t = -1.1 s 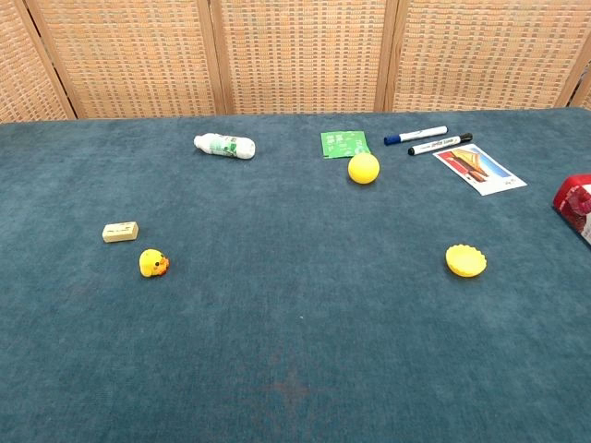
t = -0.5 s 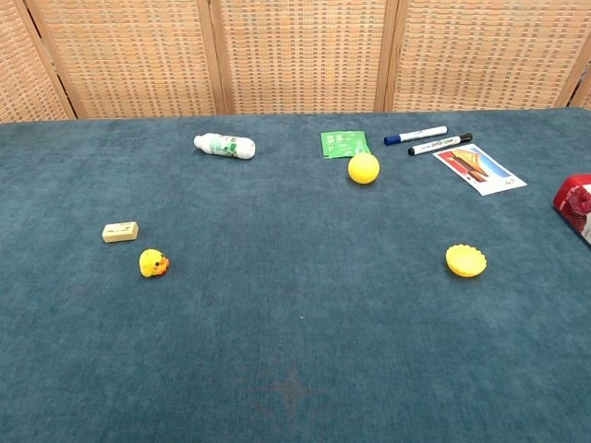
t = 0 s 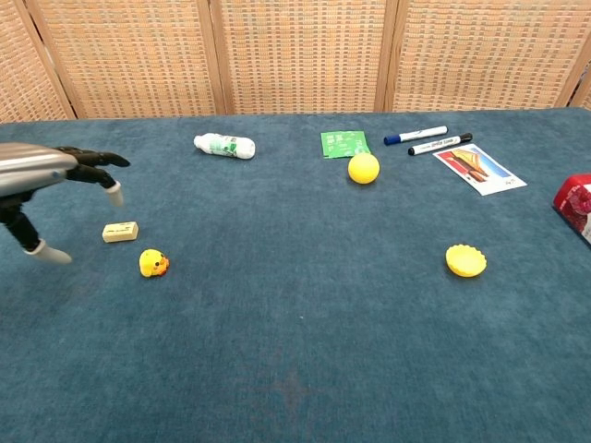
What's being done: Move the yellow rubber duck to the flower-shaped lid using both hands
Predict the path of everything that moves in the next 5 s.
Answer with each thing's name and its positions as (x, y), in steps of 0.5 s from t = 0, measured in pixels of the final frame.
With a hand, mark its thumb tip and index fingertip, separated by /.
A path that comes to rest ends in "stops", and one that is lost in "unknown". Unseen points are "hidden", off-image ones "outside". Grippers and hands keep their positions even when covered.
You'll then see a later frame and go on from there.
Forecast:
yellow rubber duck: (153, 263) (153, 263) (155, 262) (160, 258) (241, 223) (342, 275) (351, 299) (354, 305) stops
left robot hand: (69, 259)/(120, 204) (112, 264)/(148, 228) (142, 272)/(164, 250) (153, 270)/(171, 250) (232, 238)/(253, 215) (330, 290)/(356, 269) (332, 314)/(386, 275) (234, 265)/(314, 183) (27, 137)/(65, 21) outside outside
right robot hand: outside outside outside outside outside outside outside outside outside (509, 300)/(412, 224) (406, 315)/(347, 275)

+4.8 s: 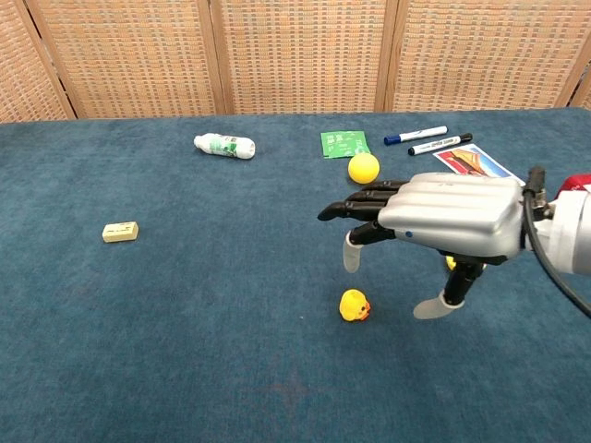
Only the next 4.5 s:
yellow rubber duck: (354, 305) (354, 305) (359, 307) (363, 281) (400, 248) (451, 245) (467, 248) (464, 251) (467, 256) (467, 256)
right robot hand: (416, 313)/(352, 270) (392, 317)/(340, 282) (381, 321)/(347, 297) (379, 292)/(352, 270) (413, 258)/(392, 237) (464, 255)/(443, 234) (482, 256)/(457, 235) (490, 251)/(453, 227) (502, 242)/(462, 213) outside

